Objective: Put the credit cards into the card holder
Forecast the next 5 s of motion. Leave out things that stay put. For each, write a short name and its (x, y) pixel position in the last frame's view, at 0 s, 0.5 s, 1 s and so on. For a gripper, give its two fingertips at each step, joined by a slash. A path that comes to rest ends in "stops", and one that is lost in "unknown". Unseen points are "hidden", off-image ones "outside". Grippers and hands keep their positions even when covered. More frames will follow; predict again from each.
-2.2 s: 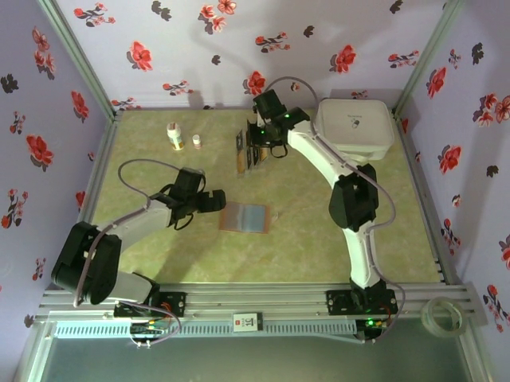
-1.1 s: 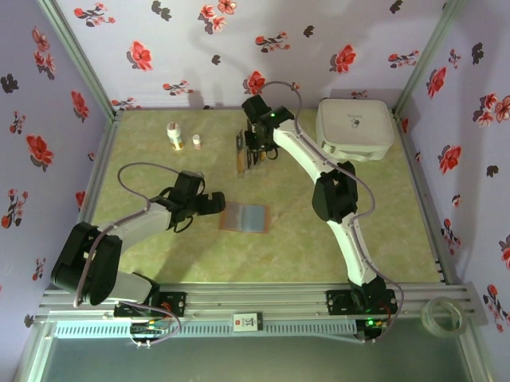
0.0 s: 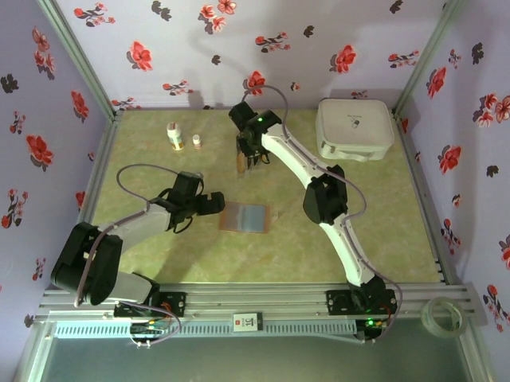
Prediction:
black VIP credit card: hidden hidden hidden hidden hidden hidden hidden (249, 145) (268, 159) (288, 174) (286, 175)
robot's left gripper: (194, 204)/(219, 200) (193, 205)/(218, 201) (193, 205)/(218, 201) (193, 204)/(218, 200) (193, 204)/(218, 200) (193, 204)/(218, 200) (193, 204)/(218, 200) (195, 208)/(220, 204) (206, 213)/(232, 212) (217, 220)/(243, 219) (224, 224)/(250, 224)
robot's right gripper: (254, 153)/(260, 151) (254, 154)/(259, 152) (254, 152)/(257, 151) (254, 152)/(254, 152) (252, 149)/(252, 149) (252, 144)/(252, 144) (252, 144)/(252, 144) (256, 141)/(256, 141) (273, 159)/(273, 159) (294, 174)/(294, 174) (294, 174)/(294, 174)

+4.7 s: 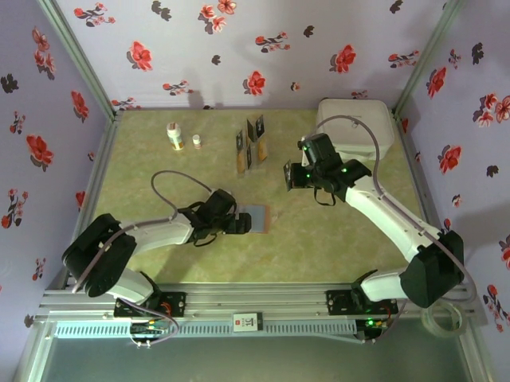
black VIP credit card: (288, 175) (285, 175) (273, 191) (263, 199) (259, 203) (256, 207) (254, 209) (252, 211) stops
robot's left gripper: (221, 221)/(246, 221) (217, 221)/(244, 220) (205, 215)/(232, 216) (204, 217)/(232, 218) (200, 221)/(227, 222) stops
robot's right gripper: (295, 175)/(295, 175) (292, 174)/(292, 174) (280, 191)/(280, 191) (272, 200)/(272, 200) (268, 204)/(268, 204) (265, 208)/(265, 208) (261, 210)/(261, 210) (260, 212)/(260, 212) stops

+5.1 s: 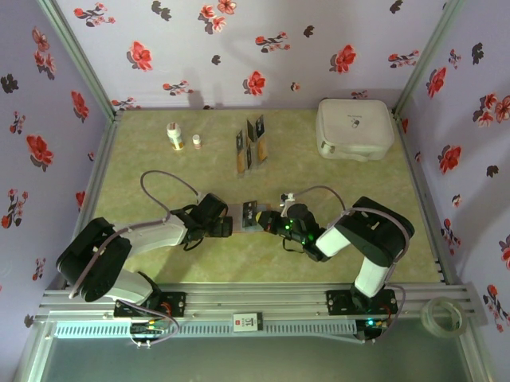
robot's right gripper: (258, 216)/(258, 216) (260, 218)/(260, 218) (258, 218)/(258, 218) (257, 218)/(257, 218) (257, 219)/(257, 219) (258, 220)/(258, 220) (257, 220)/(257, 220) (254, 220)/(254, 220) (247, 214)/(256, 217) (252, 206)/(252, 206) (258, 214)/(258, 214)

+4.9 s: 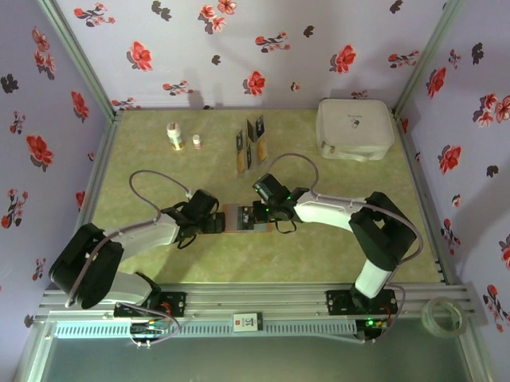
black VIP credit card: (245, 218) (243, 218) (240, 218) (237, 218) (236, 219) (236, 218) (235, 218) (234, 218) stops
robot's left gripper: (191, 221)/(218, 220) (193, 221)/(220, 220) (193, 221)/(220, 220) (193, 221)/(220, 220) (193, 220)/(220, 219) (191, 219)/(218, 217) (190, 220)/(217, 219) (190, 220)/(217, 218) (190, 220)/(217, 218) (190, 219)/(217, 217) (182, 215)/(209, 211)
robot's right gripper: (259, 214)/(259, 214) (256, 214)/(256, 214) (254, 214)/(254, 214) (246, 214)/(246, 214) (241, 213)/(241, 213) (245, 211)/(245, 211) (247, 214)/(247, 214) (245, 214)/(245, 214) (241, 214)/(241, 214) (241, 213)/(241, 213) (251, 204)/(257, 204)

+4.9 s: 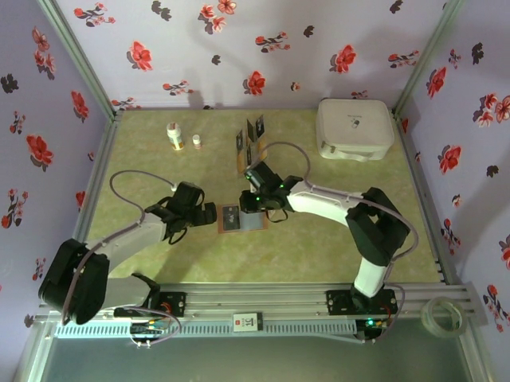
robot's left gripper: (182, 215)/(209, 211) (187, 216)/(214, 212) (196, 216)/(223, 213) (209, 214)/(236, 213) (215, 217)/(242, 217) (218, 216)/(245, 217) (216, 219)/(243, 221) stops
robot's right gripper: (245, 205)/(249, 204) (256, 200)/(264, 200) (257, 205)/(258, 205) (256, 205)/(256, 205) (255, 208)/(255, 208) (252, 208)/(252, 208) (251, 208)/(252, 208) (249, 205)/(257, 206) (250, 206)/(258, 206) (248, 206)/(255, 207) (248, 205)/(254, 206)

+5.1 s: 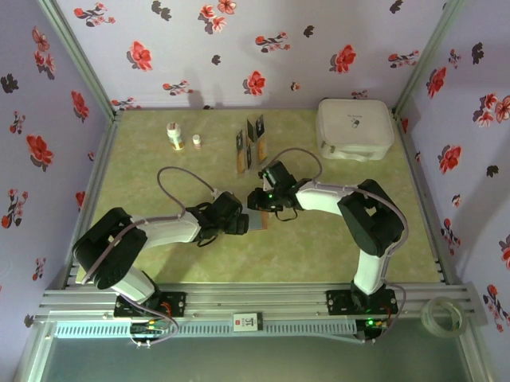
robot's left gripper: (215, 219)/(242, 221) (215, 219)/(242, 221) (215, 219)/(242, 221) (215, 219)/(242, 221) (213, 220)/(240, 221) (190, 210)/(217, 206) (181, 215)/(208, 210) (181, 218)/(208, 213) (180, 219)/(207, 215) (182, 218)/(209, 213) (184, 216)/(211, 212)
robot's right gripper: (250, 204)/(256, 205) (254, 203)/(259, 204) (253, 205)/(259, 206) (249, 206)/(255, 207) (245, 208)/(252, 209) (228, 208)/(238, 209) (220, 212)/(230, 212) (216, 193)/(227, 193) (240, 148)/(251, 146) (242, 158)/(247, 157) (243, 160)/(248, 159)

